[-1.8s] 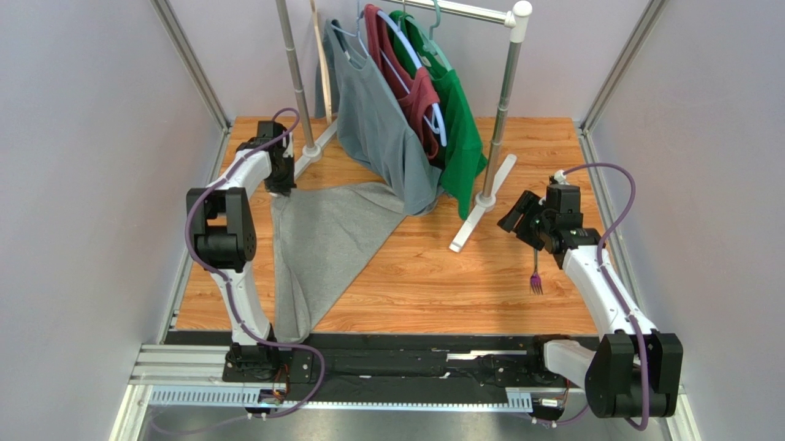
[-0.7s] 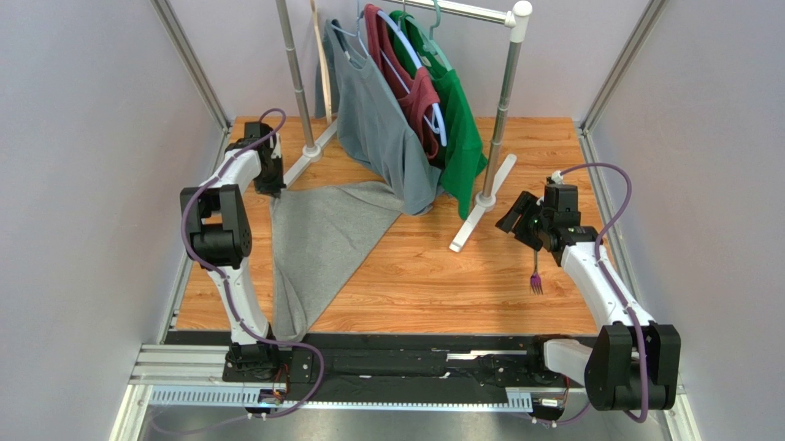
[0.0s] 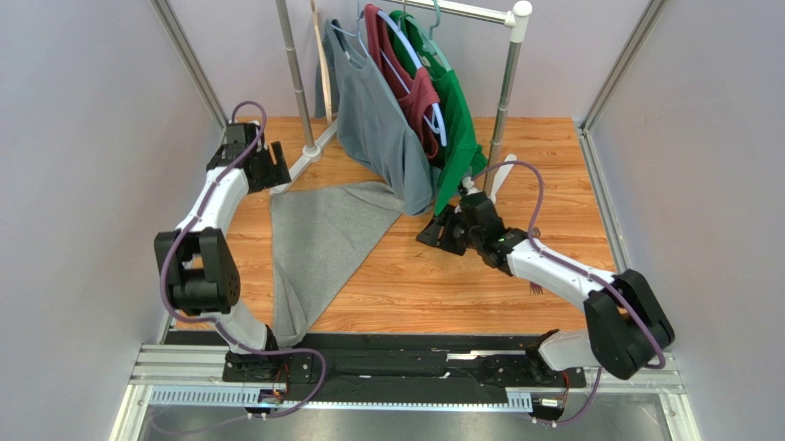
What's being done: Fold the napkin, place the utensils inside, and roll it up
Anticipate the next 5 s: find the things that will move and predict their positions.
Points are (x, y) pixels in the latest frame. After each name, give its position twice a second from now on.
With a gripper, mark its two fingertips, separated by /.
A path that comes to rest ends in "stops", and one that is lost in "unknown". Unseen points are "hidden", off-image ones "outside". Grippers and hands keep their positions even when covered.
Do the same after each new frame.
gray cloth napkin: (323, 241) (323, 241) (323, 241) (323, 241) (322, 242) (315, 246) (308, 255) stops
robot's left gripper: (261, 188)/(287, 180) (270, 230)/(292, 217) (265, 240)/(282, 227) (266, 236)/(276, 229) (269, 233)/(278, 227) (267, 213)/(276, 206) (268, 208)/(279, 199) (307, 225)/(327, 214) (331, 241)/(352, 233) (347, 255)/(368, 248) (352, 261)/(374, 255)
robot's right gripper: (418, 237)/(434, 242) (381, 240)/(392, 246) (377, 235)/(388, 242) (369, 233)/(379, 240) (370, 241)/(372, 242) (356, 259)/(356, 259) (331, 269)/(341, 275) (412, 219)/(430, 226) (418, 248)/(432, 252) (415, 252)/(428, 257) (414, 254)/(425, 258)

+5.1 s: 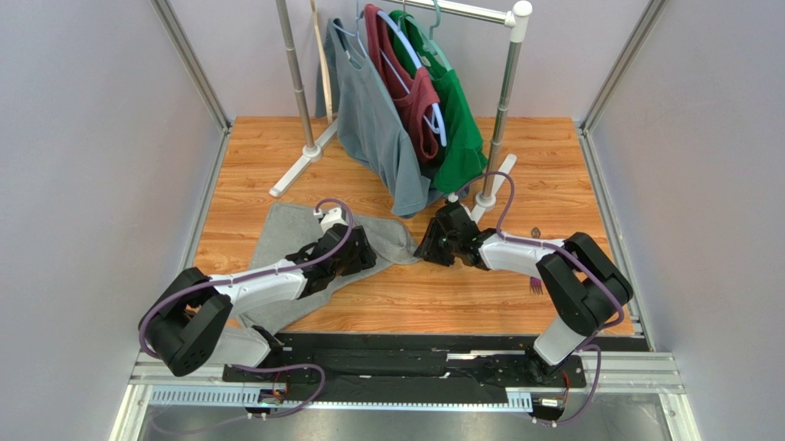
gray cloth napkin: (310, 256) (311, 256) (314, 254) (317, 254) (318, 254) (318, 254) (319, 253) (326, 251) (345, 241) (351, 239) (352, 237)
robot's left gripper: (353, 260)/(374, 254) (349, 268)/(370, 260) (347, 270)/(367, 261) (347, 269)/(367, 261) (349, 268)/(369, 260) (353, 257)/(377, 251) (299, 248)/(323, 235) (301, 256)/(324, 244) (334, 233)/(357, 225) (317, 222)/(343, 215) (295, 265)/(319, 254)
robot's right gripper: (415, 254)/(425, 258) (422, 252)/(422, 252) (434, 225)/(434, 225) (443, 222)/(443, 222) (441, 211)/(448, 217) (424, 227)/(433, 232) (390, 239)/(398, 243) (409, 228)/(417, 233) (430, 217)/(438, 222) (430, 213)/(438, 218) (389, 245)/(397, 248)

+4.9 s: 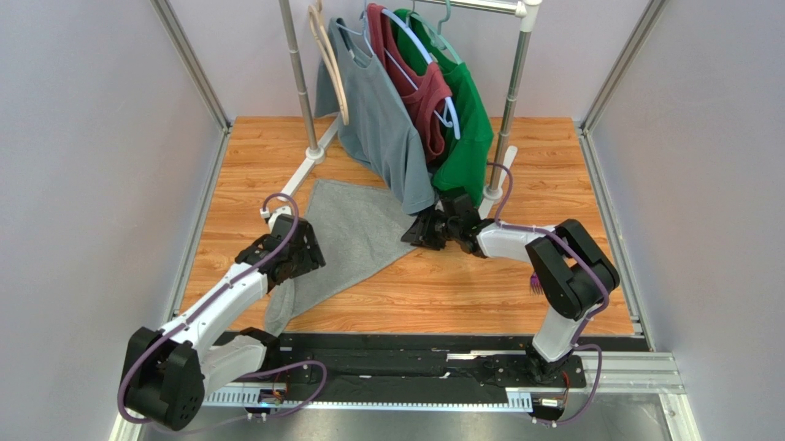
robot's left gripper: (294, 268)/(319, 259) (301, 257)/(324, 244) (305, 231)/(327, 220) (276, 220)/(301, 205) (238, 291)/(249, 269) (252, 299)/(258, 280) (250, 294)/(255, 277) (248, 291)/(252, 282) (249, 287)/(249, 287) (242, 270)/(242, 270) (234, 257)/(234, 257)
robot's right gripper: (402, 238)/(411, 241) (375, 244)/(383, 246) (375, 244)/(383, 246) (372, 239)/(380, 241) (374, 235)/(382, 237) (386, 224)/(393, 228) (386, 224)/(393, 228) (391, 229)/(398, 233) (392, 230)/(399, 234) stops

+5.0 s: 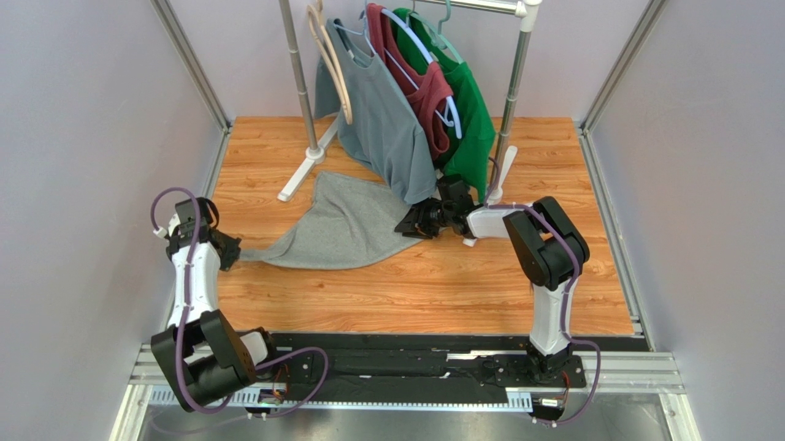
maroon tank top on hanger: (418, 81) (418, 81) (418, 81) (418, 81) (418, 81) (418, 81) (418, 81) (418, 81) (418, 81) (407, 80) (397, 74)
green shirt on hanger: (457, 109) (457, 109) (457, 109) (457, 109) (457, 109) (457, 109) (457, 109) (457, 109) (457, 111) (438, 118) (423, 118)
robot's left gripper: (234, 258)/(234, 258) (235, 257)/(235, 257) (218, 257)/(226, 243) (260, 250)/(282, 243) (266, 256)/(281, 255) (271, 250)/(290, 248) (273, 259)/(286, 259) (268, 256)/(278, 257) (276, 259)/(276, 259) (281, 254)/(281, 254) (274, 242)/(291, 243)
robot's right gripper: (397, 228)/(404, 232) (400, 225)/(407, 229) (400, 225)/(407, 229) (400, 224)/(407, 228) (400, 224)/(407, 228) (400, 223)/(407, 227) (400, 223)/(407, 227) (400, 223)/(407, 227) (405, 229)/(412, 233) (359, 240)/(367, 239) (337, 248)/(346, 248)

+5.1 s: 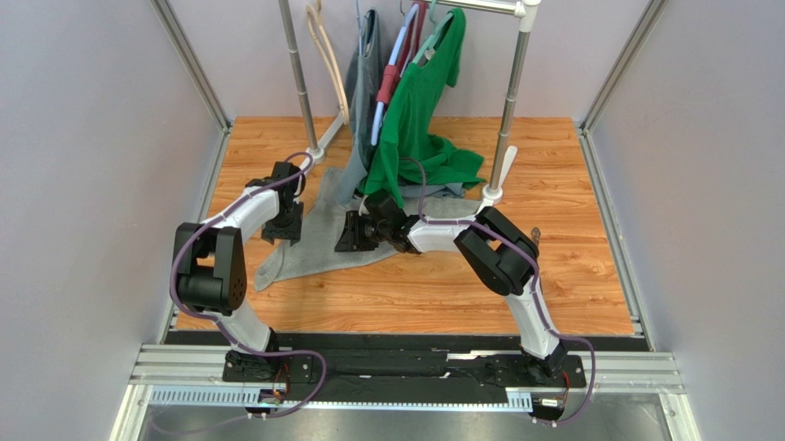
gray cloth napkin: (351, 232) (357, 217) (365, 213) stops
green shirt on hanger: (422, 118) (430, 113) (439, 111) stops
robot's left gripper: (274, 242)/(291, 243) (274, 229)/(293, 229) (320, 246)/(334, 249) (327, 265)/(336, 266) (328, 264)/(331, 265) (309, 267)/(312, 267) (295, 274)/(304, 272) (303, 280)/(319, 275) (302, 285)/(313, 281) (296, 281)/(298, 281) (278, 277)/(281, 276)
robot's right gripper: (337, 248)/(346, 248) (352, 234)/(360, 235) (377, 213)/(385, 216) stops

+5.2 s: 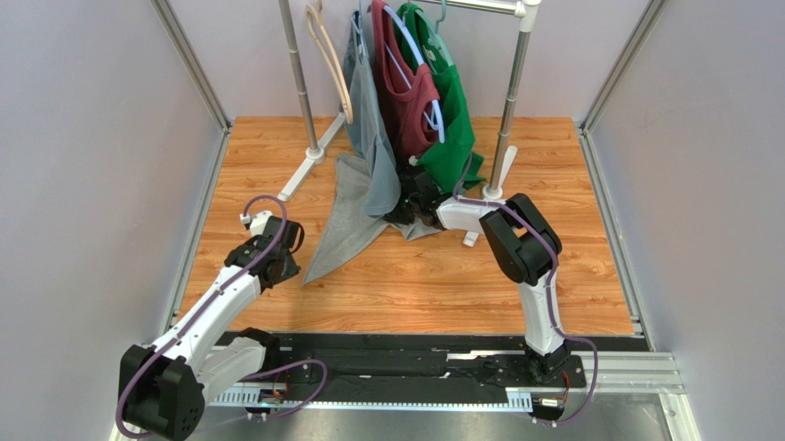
gray cloth napkin: (363, 214) (360, 223) (349, 240) (343, 245) (344, 245) (343, 246) (340, 253) (341, 255) stops
green shirt on hanger: (442, 110) (442, 114) (434, 123) (431, 123) (442, 114) (447, 113) stops
robot's left gripper: (280, 273)/(288, 269) (328, 243)/(343, 238) (315, 244)/(331, 236) (306, 250)/(322, 241) (322, 257)/(338, 248) (321, 246)/(335, 235) (307, 245)/(322, 236) (305, 240)/(321, 232) (302, 240)/(317, 232) (303, 219)/(320, 212) (296, 192)/(317, 191)
robot's right gripper: (380, 213)/(388, 216) (379, 223)/(389, 226) (340, 262)/(350, 263) (342, 274)/(356, 272) (395, 233)/(413, 230) (396, 236)/(412, 235) (393, 253)/(409, 254) (392, 266)/(409, 267) (394, 274)/(412, 276) (413, 255)/(433, 255) (529, 238)/(547, 248)

